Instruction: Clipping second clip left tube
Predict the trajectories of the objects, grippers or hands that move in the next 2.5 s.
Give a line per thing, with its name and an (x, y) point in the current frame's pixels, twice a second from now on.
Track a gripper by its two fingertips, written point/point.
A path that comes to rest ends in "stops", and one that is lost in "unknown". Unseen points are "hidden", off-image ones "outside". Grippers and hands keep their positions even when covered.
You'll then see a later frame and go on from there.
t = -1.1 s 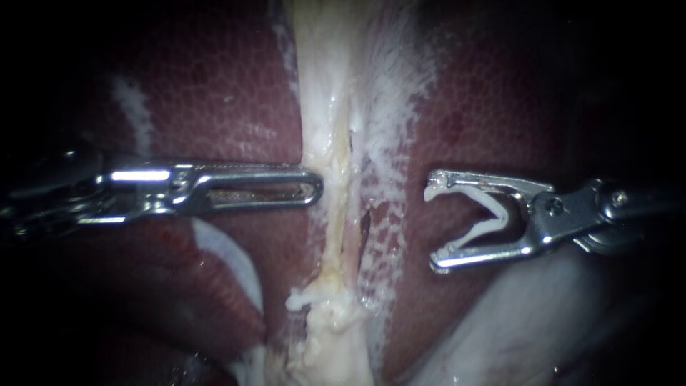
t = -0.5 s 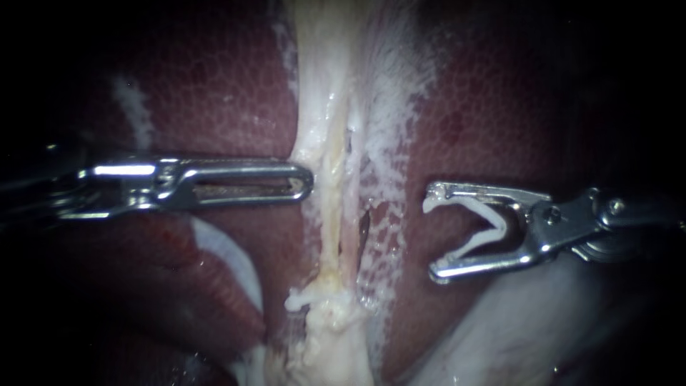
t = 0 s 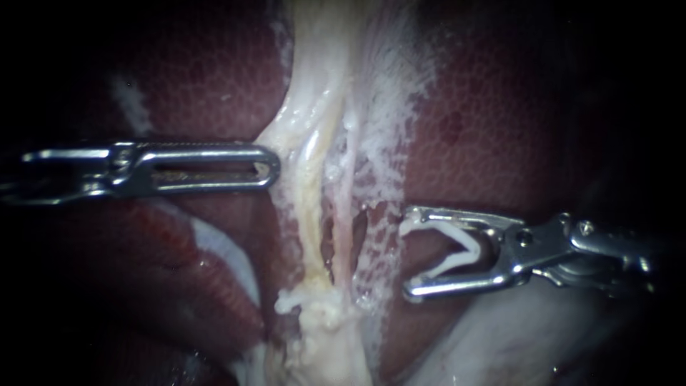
white surgical clip: (442, 249) (390, 268) (357, 273) (326, 289) (297, 292) (288, 289)
left gripper: (278, 162)/(280, 169) (267, 168)/(269, 177) stops
right gripper: (404, 214)/(406, 292) (355, 237)/(353, 305) (324, 243)/(319, 310) (295, 259)/(290, 326) (267, 264)/(266, 329) (255, 271)/(256, 315)

